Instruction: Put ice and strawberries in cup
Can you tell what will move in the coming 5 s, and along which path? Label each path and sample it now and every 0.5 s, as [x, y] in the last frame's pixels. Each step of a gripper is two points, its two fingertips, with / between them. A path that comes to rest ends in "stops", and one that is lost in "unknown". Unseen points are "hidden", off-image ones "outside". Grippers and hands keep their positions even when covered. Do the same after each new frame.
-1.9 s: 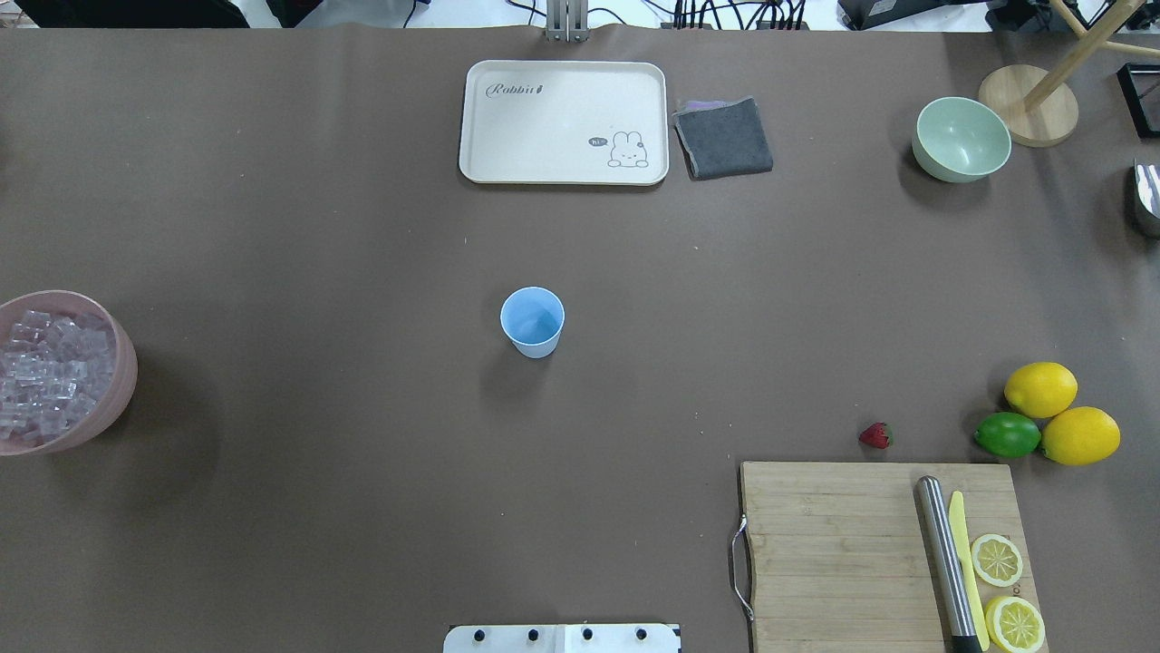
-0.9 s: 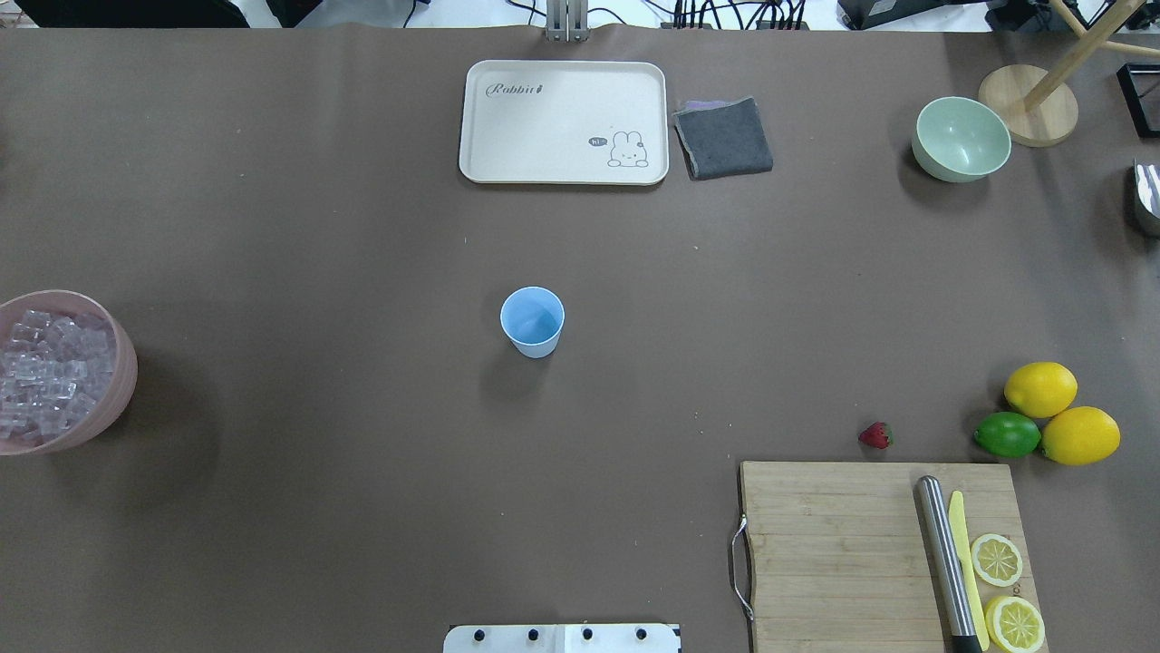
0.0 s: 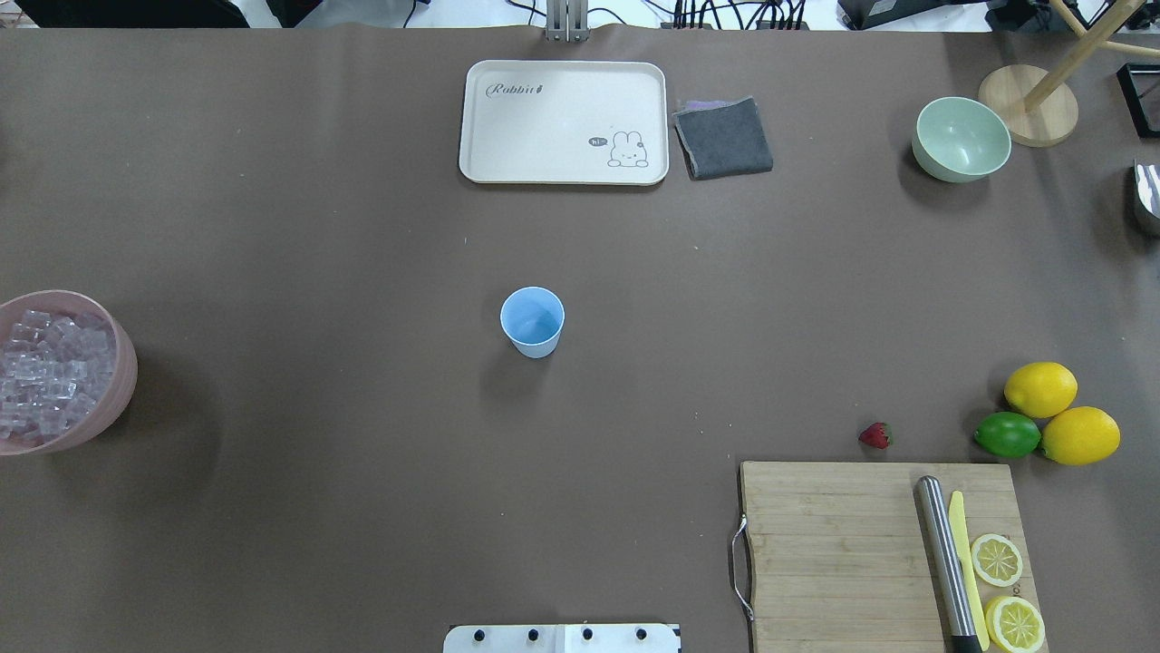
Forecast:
robot's left gripper: outside outside outside outside outside outside outside/[23, 363] [13, 328]/[32, 374] [16, 334]/[33, 376] stops

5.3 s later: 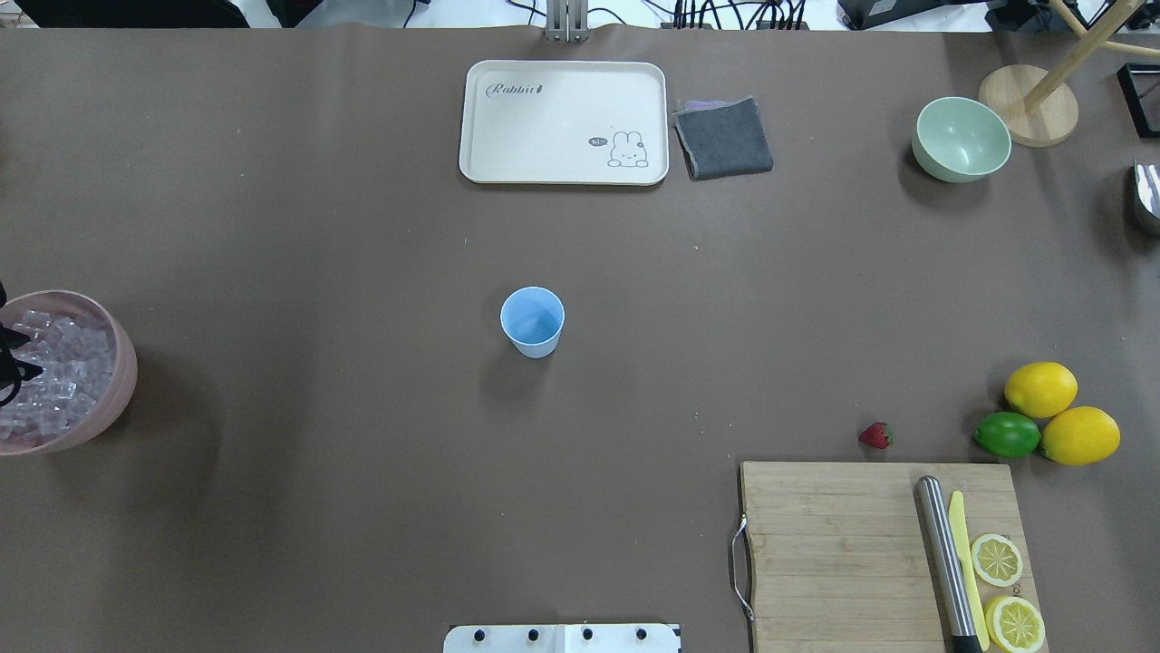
clear ice cube: [36, 361] [34, 359] [25, 348] [18, 312] [50, 266] [208, 252] [411, 289] [488, 306] [534, 318] [537, 322] [539, 327]
robot's left gripper: [22, 342]/[33, 371] [24, 349]/[31, 367] [22, 343]/[29, 359] outside/[2, 328] [27, 243]/[39, 255] [205, 240]/[221, 246] [404, 281]/[423, 284] [516, 305]/[535, 307] [521, 306]/[541, 308] [485, 291]/[547, 299] [349, 247]/[408, 275]

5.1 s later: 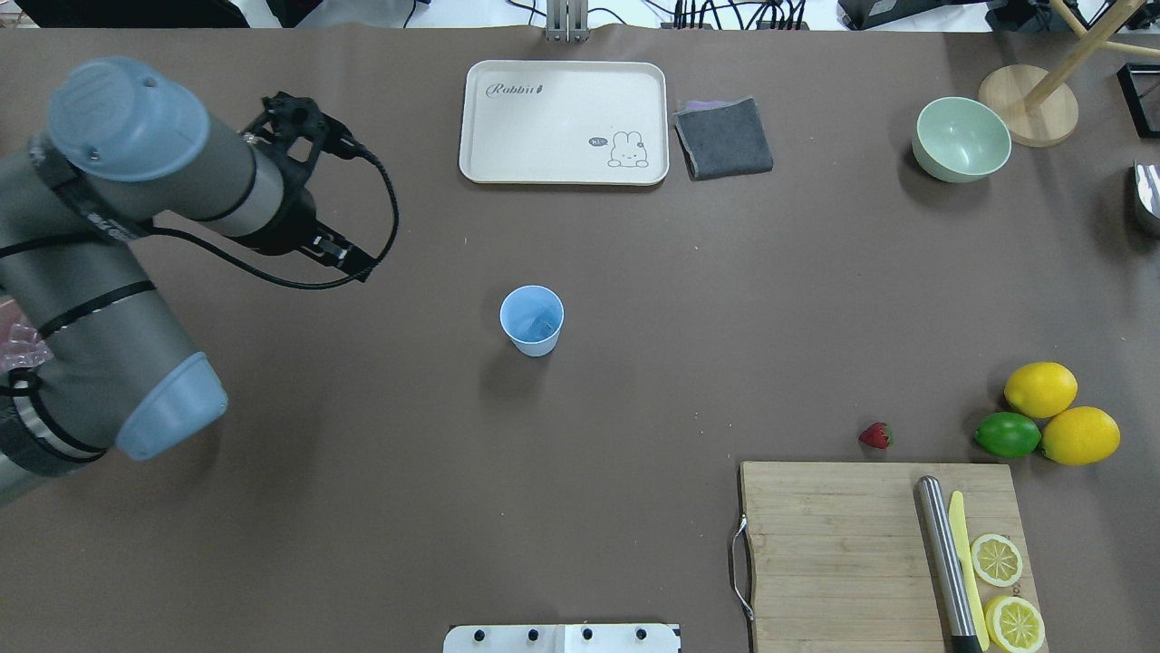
robot's left gripper: [298, 236]/[354, 270] [125, 233]/[170, 284] [10, 291]/[43, 348] outside outside outside outside outside outside stops

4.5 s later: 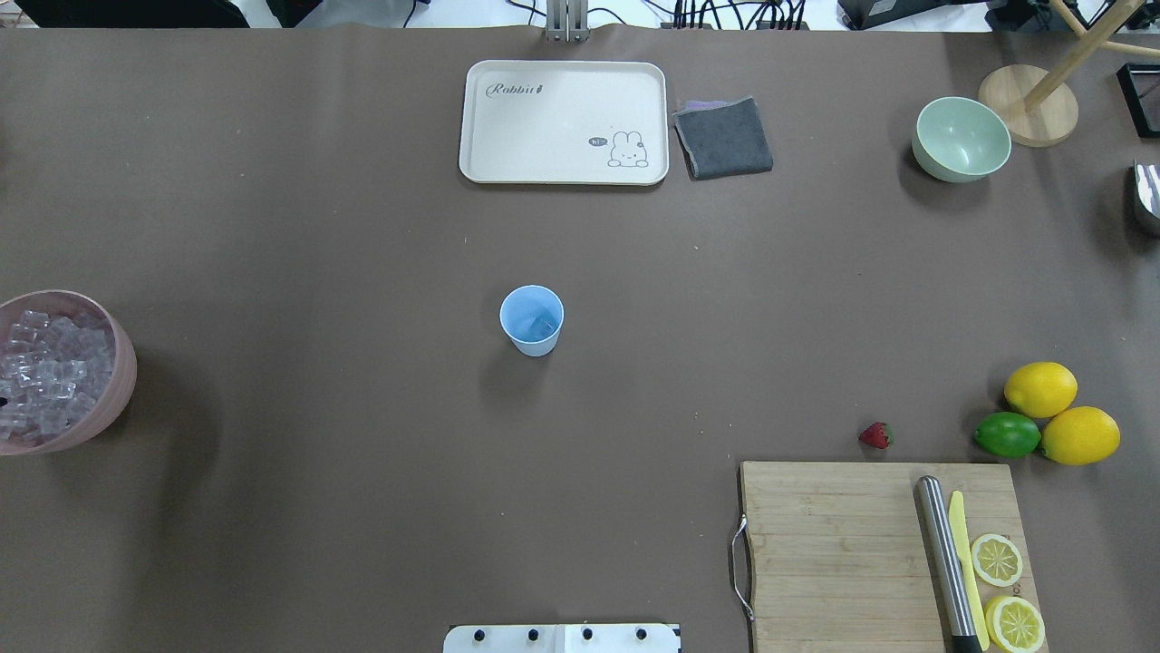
clear ice cube: [7, 390] [7, 388] [6, 386] [5, 382] [5, 373] [29, 337] [180, 299] [356, 305] [473, 316] [528, 325] [532, 327]
robot's left gripper: outside outside outside outside/[1, 390] [3, 368]/[8, 384] [12, 328]/[19, 344] [162, 276]/[173, 289] [384, 296]/[400, 305] [488, 302]/[505, 310] [527, 311]/[543, 319] [516, 306]/[556, 324]

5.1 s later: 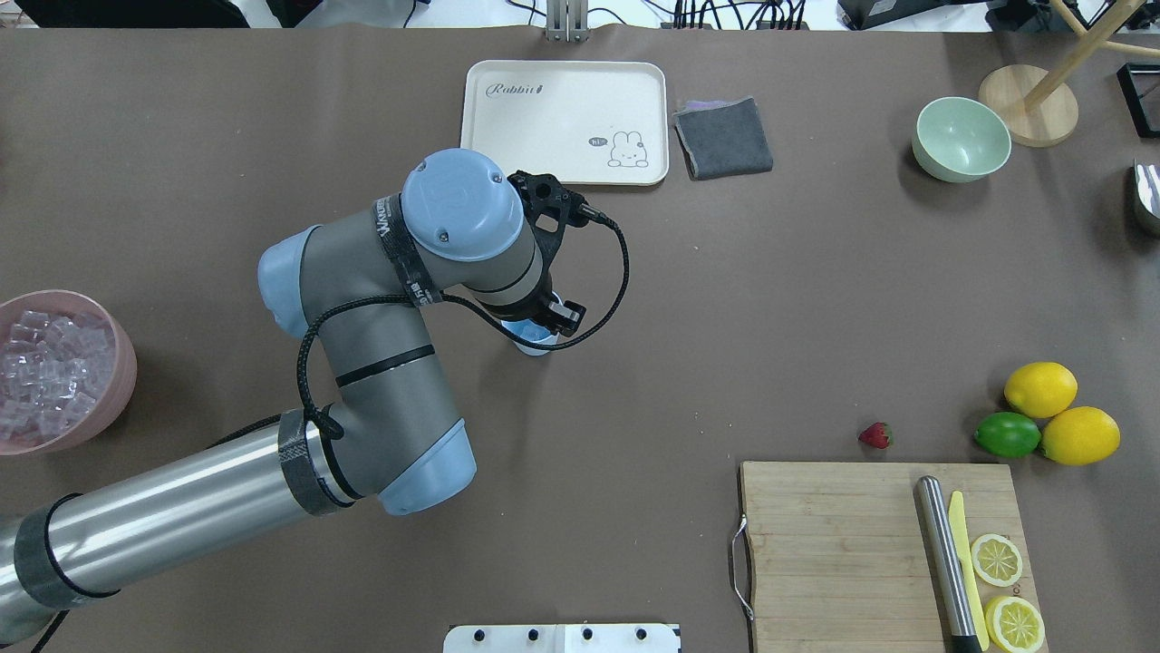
robot's left gripper: [506, 298]/[562, 323] [416, 244]/[479, 274] [256, 227]/[324, 257] [75, 286]/[143, 317] outside/[18, 375] outside/[15, 386] outside/[33, 403] outside/[38, 414] outside/[33, 416] outside/[22, 421] outside/[20, 421]

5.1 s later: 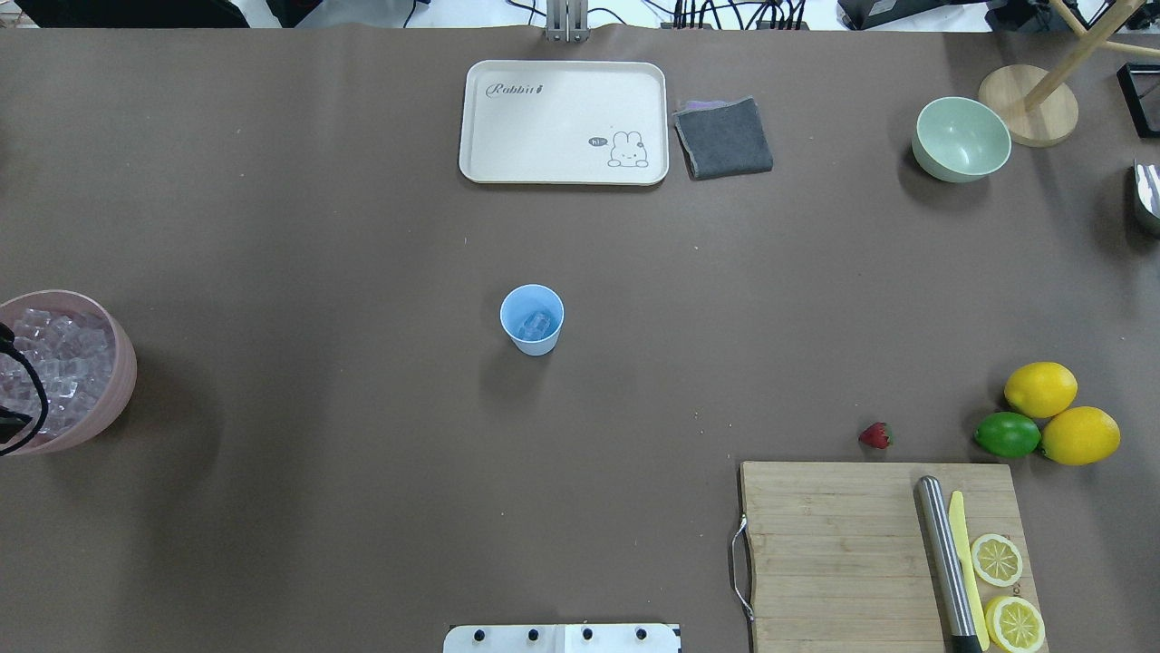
robot's left gripper: outside/[22, 419] outside/[20, 413] outside/[19, 407] outside/[26, 404] outside/[30, 406] [1, 376]/[31, 408] [10, 384]/[37, 411] [20, 394]/[28, 403] [23, 395]/[24, 395] [20, 394]/[22, 396] [1, 374]/[31, 404]

